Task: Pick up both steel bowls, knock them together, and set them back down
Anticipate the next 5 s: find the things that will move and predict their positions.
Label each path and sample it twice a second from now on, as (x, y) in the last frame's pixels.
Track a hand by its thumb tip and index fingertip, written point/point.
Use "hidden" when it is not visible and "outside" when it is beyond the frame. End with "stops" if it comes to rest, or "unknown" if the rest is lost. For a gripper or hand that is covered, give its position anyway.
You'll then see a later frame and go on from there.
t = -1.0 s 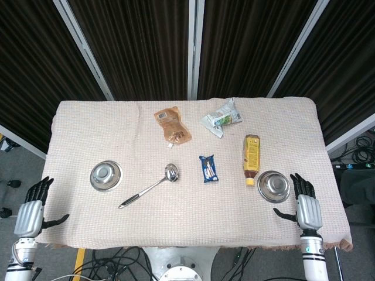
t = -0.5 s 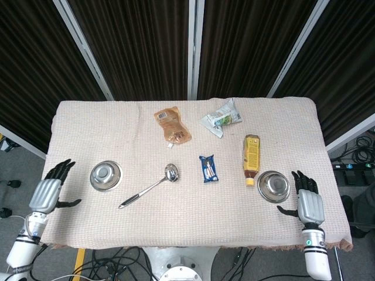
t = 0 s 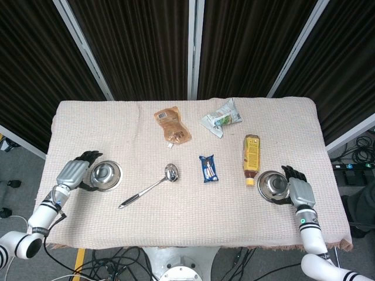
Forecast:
steel bowl: (106, 176) (106, 176) (106, 176) (106, 176) (110, 159) (128, 160) (140, 163) (148, 164) (144, 159) (144, 157) (128, 157)
steel bowl: (274, 186) (274, 186) (273, 186) (272, 186) (272, 172) (228, 157) (182, 159) (164, 160) (168, 157) (165, 159) (175, 161)
left hand: (98, 188)/(103, 153) (101, 190)/(107, 159) (105, 191)/(110, 162) (105, 190)/(110, 163) (110, 174)/(111, 145) (134, 180)/(124, 143) (146, 184)/(137, 146) (153, 185)/(145, 147) (150, 180)/(140, 142) (149, 178)/(139, 139) (134, 176)/(124, 139)
right hand: (271, 200)/(282, 166) (267, 199)/(277, 166) (266, 199)/(274, 169) (264, 195)/(271, 170) (264, 181)/(274, 156) (227, 167)/(229, 142) (186, 166)/(182, 144) (170, 165)/(163, 144) (176, 163)/(172, 143) (173, 164)/(168, 146) (180, 166)/(175, 146)

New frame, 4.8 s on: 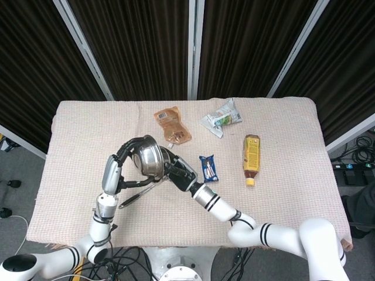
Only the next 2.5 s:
steel bowl: (148, 158) (97, 155) (94, 172) stops
steel bowl: (159, 161) (197, 160) (253, 171) (269, 180) (282, 187) (282, 187)
left hand: (153, 179)/(144, 139) (105, 173)/(94, 139) (93, 188)/(92, 158) (92, 187)/(93, 153) (86, 186)/(86, 150) (67, 188)/(53, 152)
right hand: (165, 165)/(161, 148) (202, 169)/(196, 143) (246, 185)/(255, 155) (261, 193)/(274, 161) (274, 199)/(290, 165) (276, 195)/(294, 160)

